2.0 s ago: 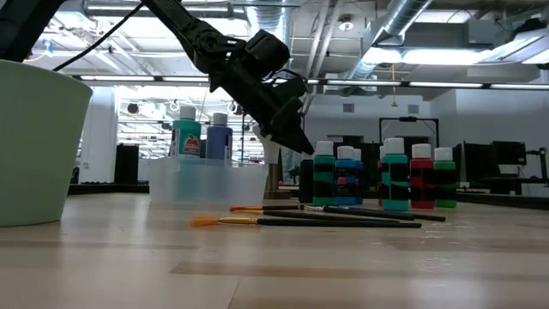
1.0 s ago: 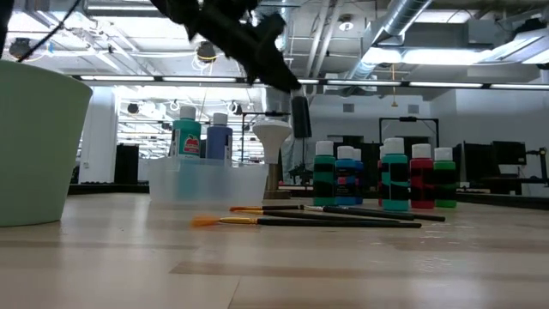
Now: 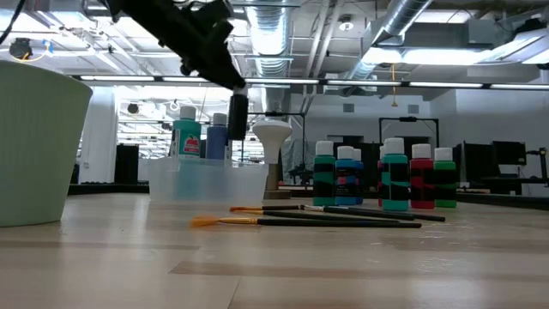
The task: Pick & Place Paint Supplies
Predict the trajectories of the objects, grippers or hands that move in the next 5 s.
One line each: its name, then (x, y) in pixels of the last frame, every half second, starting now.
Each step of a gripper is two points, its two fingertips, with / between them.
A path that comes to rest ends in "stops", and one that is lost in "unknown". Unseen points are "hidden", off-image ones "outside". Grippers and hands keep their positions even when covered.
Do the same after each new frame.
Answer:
black paint bottle: (238, 113) (244, 154) (247, 162) (249, 166) (249, 166) (250, 157) (249, 146) (234, 117) (196, 130) (174, 142) (175, 152)
robot's left gripper: (244, 87)/(244, 87) (252, 126)/(252, 126) (254, 139)/(254, 140) (256, 139)/(256, 139) (256, 138)/(256, 138) (256, 132)/(256, 132) (253, 122)/(253, 122) (232, 84)/(232, 84) (195, 86)/(195, 86) (181, 113)/(181, 113) (189, 121)/(189, 121)

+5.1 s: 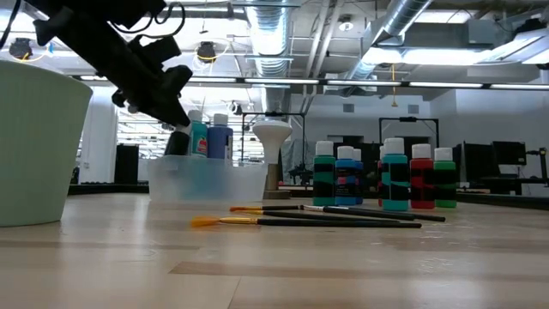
black paint bottle: (175, 154) (173, 160) (172, 166) (170, 171) stops
robot's left gripper: (188, 123)/(188, 123) (185, 127)/(185, 127) (181, 133)/(181, 133) (177, 140)/(177, 140) (174, 140)/(179, 140) (176, 103)/(186, 98) (170, 36)/(178, 21) (156, 11)/outside stops
robot's right gripper: outside outside outside outside outside outside (423, 48)/(432, 58) (445, 98)/(459, 103) (429, 126)/(440, 128) (439, 148)/(452, 151) (439, 151)/(449, 153)

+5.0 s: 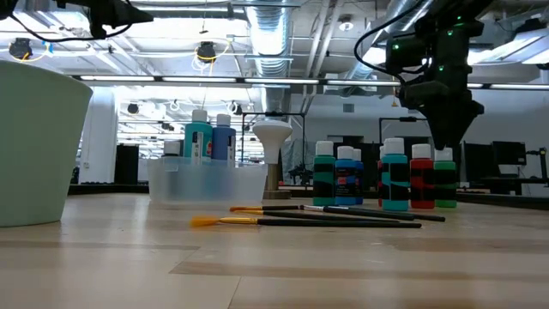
green paint bottle: (444, 178) (444, 178) (443, 178) (441, 178) (432, 167) (416, 148) (401, 130) (342, 109) (282, 123) (246, 157) (250, 161)
robot's right gripper: (439, 151)/(449, 153) (446, 151)/(449, 152) (449, 148)/(452, 149) (431, 134)/(446, 138) (432, 153)/(445, 155) (436, 164)/(445, 165) (419, 141)/(426, 142) (342, 91)/(348, 93) (257, 93)/(263, 97) (247, 140)/(253, 143) (250, 143)/(256, 145)

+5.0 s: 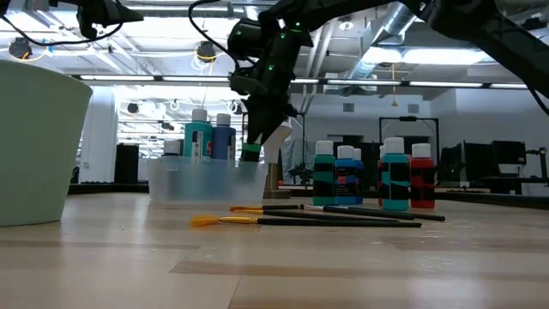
green paint bottle: (250, 161) (252, 173) (245, 173) stops
red paint bottle: (422, 177) (422, 177) (422, 177) (422, 177) (422, 177) (422, 177) (422, 177) (422, 177) (422, 177) (432, 171) (420, 131)
robot's right gripper: (250, 143)/(256, 145) (252, 157)/(258, 158) (246, 155)/(253, 156) (243, 138)/(254, 141) (313, 94)/(323, 98) (375, 111)/(386, 117) (404, 133)/(416, 138) (418, 153)/(427, 154) (415, 159)/(421, 161) (427, 157)/(431, 157) (420, 110)/(426, 112)

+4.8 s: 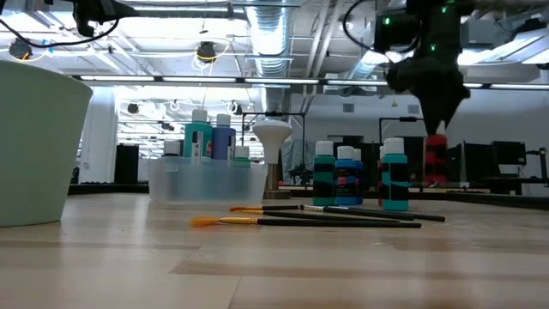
red paint bottle: (436, 154) (397, 95) (317, 81) (296, 110) (274, 140) (253, 170) stops
robot's left gripper: (142, 6)/outside (142, 7)/outside (142, 7)/outside (142, 8)/outside (143, 8)/outside (143, 8)/outside (143, 8)/outside (143, 8)/outside (145, 2)/outside outside (206, 9)/outside
robot's right gripper: (430, 134)/(435, 136) (395, 78)/(402, 81) (318, 64)/(324, 68) (242, 79)/(248, 85) (242, 130)/(250, 133) (251, 151)/(259, 152) (251, 156)/(260, 157) (245, 151)/(260, 153) (292, 89)/(305, 94) (345, 66)/(357, 74) (395, 46)/(412, 59)

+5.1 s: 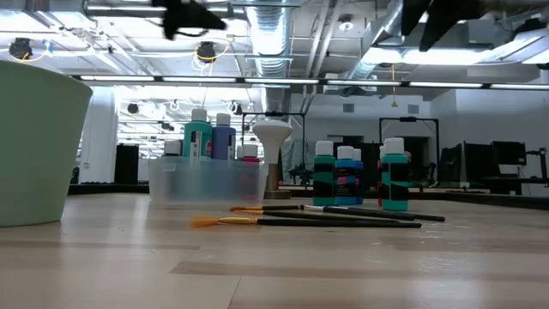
robot's left gripper: (227, 21)/outside (307, 66)/(315, 50) (328, 117)/(337, 109) (325, 134)/(334, 130) (327, 137)/(335, 133) (328, 137)/(333, 135) (330, 137)/(330, 137) (330, 135)/(330, 135) (332, 120)/(336, 111) (330, 138)/(335, 134) (323, 150)/(326, 148)
robot's right gripper: (402, 38)/(419, 52) (411, 18)/(428, 36) (414, 15)/(431, 33) (413, 15)/(430, 33) (413, 14)/(430, 33) (413, 14)/(430, 33) (413, 14)/(430, 32) (414, 13)/(431, 32) (421, 6)/(436, 26) stops

